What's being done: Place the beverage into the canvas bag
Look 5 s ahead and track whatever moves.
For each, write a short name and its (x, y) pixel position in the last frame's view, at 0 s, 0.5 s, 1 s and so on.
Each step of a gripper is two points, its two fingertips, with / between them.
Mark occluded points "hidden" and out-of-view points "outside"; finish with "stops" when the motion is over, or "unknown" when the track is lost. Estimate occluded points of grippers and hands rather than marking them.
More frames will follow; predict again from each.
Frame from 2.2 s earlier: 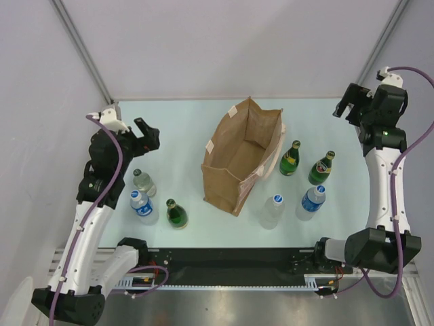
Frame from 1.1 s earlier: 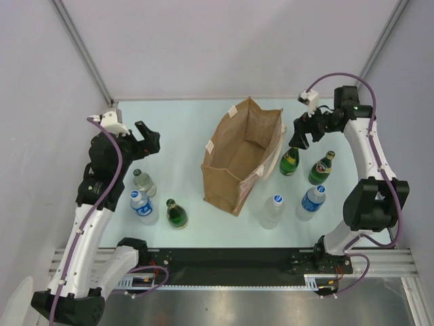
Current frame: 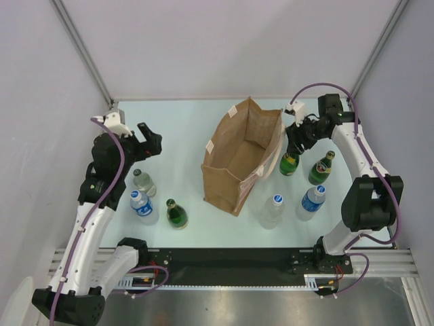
green glass bottle with yellow label: (290, 159) (290, 159) (300, 140) (285, 120) (258, 113) (245, 135) (245, 139) stops
robot's left gripper: (136, 142)/(160, 136) (137, 142)/(160, 136) (140, 135)/(163, 130) (148, 131)/(170, 127) (149, 131)/(171, 128) (149, 137)/(170, 134) (148, 138)/(170, 135) (148, 142)/(170, 139) (134, 155)/(158, 147) (123, 171)/(143, 160) (130, 175)/(143, 168)
robot's right gripper: (288, 151)/(296, 143) (291, 148)/(295, 144) (302, 127)/(307, 123) (305, 65)/(313, 59) (253, 95)/(257, 89) (240, 122)/(244, 117) (241, 128)/(244, 123) (239, 125)/(248, 113) (267, 112)/(278, 96) (294, 128)/(307, 117) (292, 128)/(305, 117)

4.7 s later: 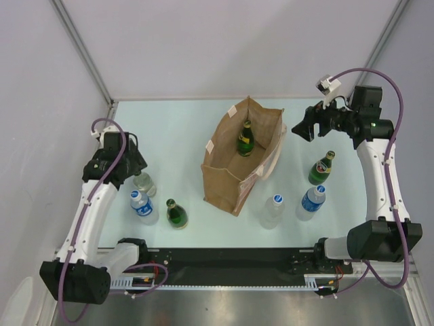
clear glass bottle: (144, 183) (144, 183) (144, 183) (147, 178) (153, 164) (167, 146) (193, 131) (219, 122) (246, 130) (260, 139) (263, 142)
robot's left gripper: (123, 173)/(140, 164) (133, 177)/(143, 171) (134, 174)/(141, 171) (136, 175)/(143, 172) (142, 155)/(150, 153) (156, 130)/(164, 130) (178, 101)/(186, 102) (216, 99)/(224, 100) (250, 108)/(257, 111) (267, 122)/(273, 126) (271, 128)/(276, 132)
robot's right gripper: (293, 129)/(306, 119) (292, 128)/(305, 118) (291, 128)/(304, 118) (291, 129)/(304, 119) (286, 129)/(298, 119) (282, 129)/(293, 119) (277, 131)/(288, 120) (279, 130)/(290, 119) (285, 128)/(297, 119) (288, 128)/(300, 120) (290, 128)/(302, 120)

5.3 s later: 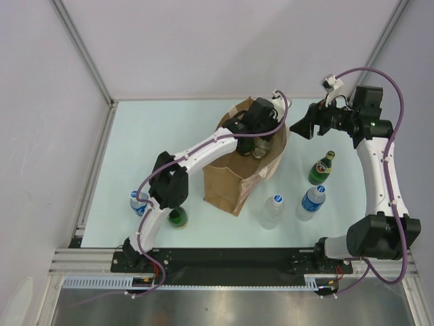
green Perrier bottle: (321, 169) (321, 169) (321, 169) (321, 169) (321, 169) (321, 169) (321, 169) (326, 155) (324, 124) (288, 109) (241, 139)
robot's left gripper: (270, 128)/(275, 132) (267, 125)/(277, 132) (261, 110)/(276, 120) (249, 96)/(270, 107) (211, 113)/(237, 125) (185, 116)/(213, 125) (185, 123)/(212, 133) (184, 126)/(211, 135) (184, 127)/(211, 136) (182, 127)/(209, 136) (175, 133)/(203, 140)
robot's right gripper: (291, 128)/(303, 120) (291, 129)/(303, 121) (295, 132)/(308, 124) (303, 135)/(317, 129) (315, 140)/(332, 137) (320, 154)/(335, 152) (322, 157)/(334, 155) (325, 156)/(332, 155) (335, 109)/(343, 108) (289, 72)/(295, 68) (238, 122)/(242, 118)

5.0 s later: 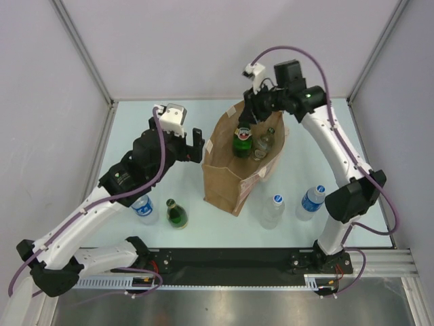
green Perrier bottle: (243, 137) (234, 148) (238, 152) stops
unlabelled clear plastic bottle: (272, 212) (272, 212) (272, 212) (272, 212) (272, 212) (272, 212) (272, 212) (272, 212) (270, 206) (260, 164) (254, 134)
robot's left gripper: (176, 133)/(203, 140) (170, 139)/(197, 144) (167, 141)/(194, 145) (172, 143)/(198, 147) (175, 144)/(200, 149) (174, 146)/(199, 151) (172, 148)/(197, 153) (171, 150)/(195, 155) (171, 151)/(195, 156) (171, 148)/(195, 153) (169, 147)/(194, 152)
robot's right gripper: (240, 119)/(244, 115) (229, 133)/(232, 129) (230, 138)/(233, 134) (230, 131)/(238, 120) (250, 147)/(253, 127) (269, 191)/(265, 167) (275, 208)/(271, 187) (275, 209)/(273, 194) (275, 204)/(274, 197) (269, 160)/(269, 151) (262, 102)/(265, 95)

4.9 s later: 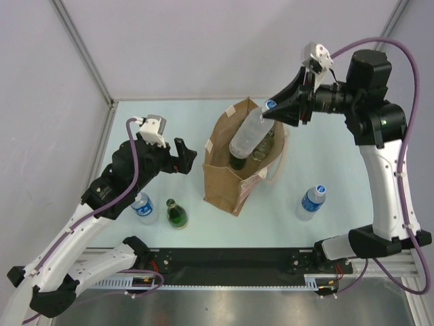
unlabelled clear plastic bottle: (252, 130) (261, 142) (256, 156) (254, 157) stops
blue-labelled water bottle: (144, 207) (144, 207) (144, 207) (144, 207) (144, 207) (144, 207) (144, 207) (144, 207) (144, 206) (144, 203) (154, 163)
robot's left gripper: (170, 147)/(195, 152) (165, 148)/(190, 152) (168, 150)/(193, 154) (165, 156)/(190, 158) (158, 165)/(183, 164) (148, 174)/(174, 170) (131, 184)/(157, 174) (128, 191)/(152, 179) (130, 199)/(144, 189) (134, 197)/(140, 194) (142, 152)/(150, 151)
robot's right gripper: (264, 112)/(265, 104) (262, 119)/(266, 114) (255, 144)/(258, 139) (250, 144)/(254, 138) (251, 145)/(258, 133) (250, 146)/(256, 136) (249, 135)/(257, 121) (249, 137)/(256, 121) (251, 140)/(258, 126) (253, 138)/(261, 124) (256, 138)/(263, 123)

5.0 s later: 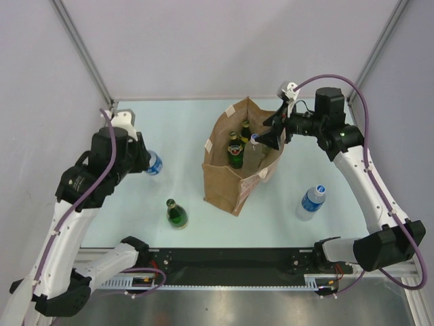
blue-labelled water bottle: (153, 165) (192, 98) (228, 118) (226, 150) (227, 158) (234, 164) stops
robot's left gripper: (141, 155)/(149, 155) (174, 88)/(183, 90) (217, 98)/(224, 102) (223, 133)/(229, 137) (224, 142)/(229, 147) (221, 134)/(236, 144) (207, 120)/(230, 132) (178, 120)/(204, 130) (176, 130)/(202, 139) (173, 133)/(199, 142) (169, 135)/(195, 143)
robot's right gripper: (256, 138)/(263, 123) (258, 137)/(266, 123) (266, 134)/(274, 121) (266, 138)/(275, 124) (266, 139)/(274, 125) (268, 147)/(275, 133) (286, 152)/(296, 138) (302, 182)/(314, 169) (311, 199)/(324, 188) (312, 196)/(324, 188) (315, 193)/(320, 189)

